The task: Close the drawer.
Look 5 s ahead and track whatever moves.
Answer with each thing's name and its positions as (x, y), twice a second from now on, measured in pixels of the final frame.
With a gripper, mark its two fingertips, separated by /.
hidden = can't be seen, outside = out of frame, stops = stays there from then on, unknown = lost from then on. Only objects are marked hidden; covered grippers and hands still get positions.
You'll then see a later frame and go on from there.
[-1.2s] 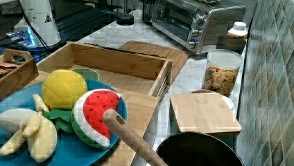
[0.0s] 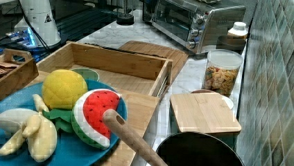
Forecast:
wooden drawer with black handle: (109, 75) (109, 75) (109, 75) (109, 75) (109, 75) (109, 75) (105, 78) (100, 83) (86, 99) hidden hidden
light green bowl: (85, 78) (85, 78) (85, 78) (85, 78) (85, 78) (85, 78) (80, 81) hidden hidden hidden hidden
black robot gripper: outside outside outside (149, 39)/(150, 38) (144, 46)/(145, 45) (138, 52)/(140, 51) (132, 57)/(134, 55) (127, 61)/(129, 60) (115, 75)/(117, 73) (111, 80)/(113, 78) (107, 85)/(109, 84)

